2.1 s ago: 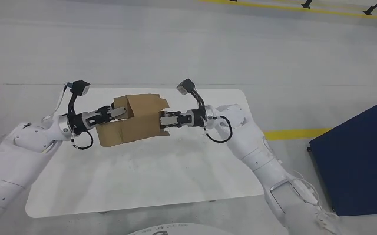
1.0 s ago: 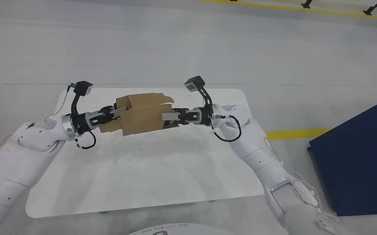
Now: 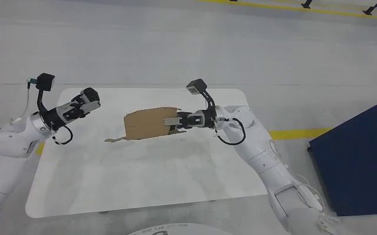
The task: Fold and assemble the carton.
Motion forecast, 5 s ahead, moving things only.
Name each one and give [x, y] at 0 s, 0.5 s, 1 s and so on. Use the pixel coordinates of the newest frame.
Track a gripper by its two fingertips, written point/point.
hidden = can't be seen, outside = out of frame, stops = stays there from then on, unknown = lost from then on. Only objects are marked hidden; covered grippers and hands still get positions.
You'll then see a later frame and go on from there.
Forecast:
brown cardboard carton: [151, 123] [147, 128] [145, 128] [143, 129] [140, 129] [136, 129] [133, 131] [123, 123] [110, 105] [119, 113] [120, 115]
robot's left gripper: [97, 93]/[100, 105] [107, 102]/[100, 116] [105, 120]/[63, 82] [104, 121]/[68, 75] [126, 134]/[108, 93] [138, 131]/[131, 103] [144, 121]/[142, 115] [132, 109]/[131, 109] [116, 85]/[116, 84] [131, 98]/[131, 97] [133, 102]/[133, 102]
robot's right gripper: [163, 121]/[162, 121] [159, 127]/[159, 127] [157, 132]/[157, 132] [157, 132]/[157, 132] [152, 128]/[152, 128] [147, 130]/[147, 130] [144, 131]/[144, 131] [150, 132]/[148, 123] [172, 136]/[167, 121] [145, 126]/[154, 118] [143, 119]/[153, 114]

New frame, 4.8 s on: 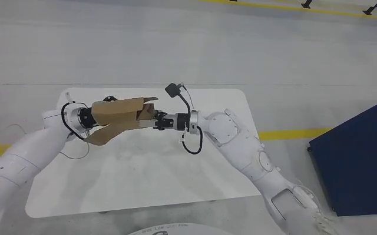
brown cardboard carton: [121, 116] [119, 113] [119, 116] [119, 119] [119, 120] [117, 120] [119, 122] [120, 123] stops
robot's left gripper: [136, 104]/[136, 104] [129, 99]/[128, 98] [129, 104]/[129, 104] [133, 106]/[133, 106] [128, 99]/[128, 99] [129, 102]/[129, 102] [134, 106]/[134, 106] [132, 107]/[132, 106] [135, 109]/[135, 109] [136, 109]/[135, 109] [133, 106]/[133, 106]
robot's right gripper: [139, 124]/[150, 117] [151, 115]/[157, 111] [144, 118]/[153, 115] [135, 119]/[149, 117] [155, 113]/[158, 111] [147, 112]/[154, 112] [139, 115]/[150, 116] [148, 116]/[149, 114] [147, 121]/[148, 116] [136, 119]/[149, 116] [145, 116]/[150, 113]

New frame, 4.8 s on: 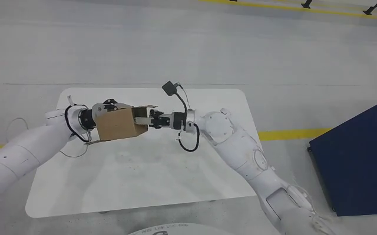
robot's left gripper: [135, 108]/[135, 108] [131, 106]/[130, 106] [135, 113]/[135, 113] [139, 116]/[139, 115] [139, 116]/[139, 115] [141, 117]/[141, 117] [134, 107]/[134, 106] [134, 112]/[134, 111] stops
robot's right gripper: [135, 121]/[146, 117] [163, 113]/[154, 110] [184, 103]/[159, 103] [166, 115]/[149, 116] [148, 123]/[140, 124] [142, 127]/[136, 127] [183, 110]/[165, 107] [148, 120]/[156, 114] [135, 133]/[146, 124] [132, 126]/[146, 119] [170, 117]/[171, 110]

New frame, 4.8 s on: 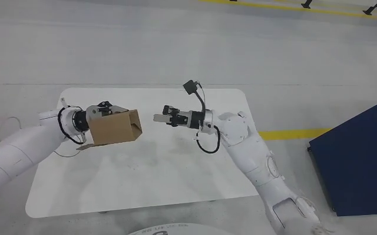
brown cardboard carton: [114, 127] [119, 132] [124, 137] [129, 142] [133, 139] [136, 136] [140, 134] stops
robot's left gripper: [130, 112]/[130, 111] [147, 126]/[147, 125] [137, 143]/[160, 127] [137, 142]/[164, 122] [142, 126]/[157, 98] [143, 130]/[159, 103] [143, 133]/[159, 106] [145, 121]/[159, 90] [119, 131]/[122, 94] [118, 144]/[129, 116] [123, 141]/[142, 117]
robot's right gripper: [154, 118]/[160, 112] [192, 122]/[187, 111] [194, 129]/[188, 117] [170, 132]/[178, 121] [149, 130]/[174, 123] [140, 128]/[168, 123] [140, 131]/[168, 126] [143, 134]/[170, 128] [156, 130]/[178, 125] [153, 128]/[176, 124] [153, 127]/[177, 123]

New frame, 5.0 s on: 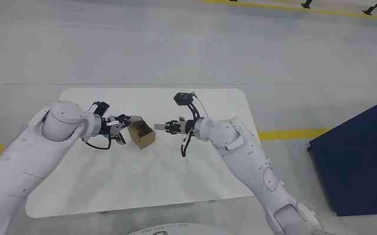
brown cardboard carton: [141, 134] [143, 134] [144, 134] [148, 140] stops
robot's left gripper: [123, 141]/[142, 117] [137, 133]/[138, 132] [133, 129]/[133, 129] [134, 137]/[134, 137] [135, 135]/[135, 135] [133, 138]/[134, 138] [133, 138]/[134, 138] [130, 138]/[136, 138] [115, 139]/[142, 138] [98, 138]/[117, 133] [98, 141]/[116, 136]
robot's right gripper: [153, 127]/[177, 123] [155, 126]/[178, 123] [156, 126]/[178, 122] [148, 138]/[169, 129] [148, 132]/[152, 130] [153, 133]/[153, 133] [148, 136]/[149, 136] [147, 137]/[147, 136] [142, 138]/[143, 138] stops

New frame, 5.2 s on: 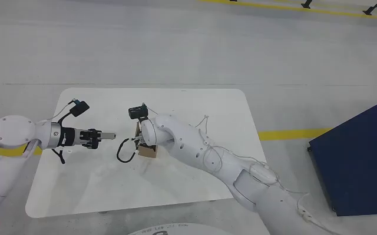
robot's left gripper: [98, 141]/[116, 136] [83, 146]/[91, 138] [83, 146]/[91, 139] [83, 146]/[91, 139] [83, 146]/[91, 139] [83, 146]/[91, 139] [83, 146]/[91, 139] [83, 146]/[91, 139] [83, 146]/[91, 139] [91, 149]/[104, 142] [100, 146]/[114, 136]
robot's right gripper: [143, 140]/[144, 140] [144, 141]/[145, 141] [146, 142]/[146, 142] [145, 143]/[145, 143] [146, 144]/[146, 144] [147, 145]/[147, 145] [142, 139]/[142, 139] [148, 147]/[148, 147] [139, 136]/[140, 136] [144, 132]/[145, 132] [136, 146]/[136, 146]

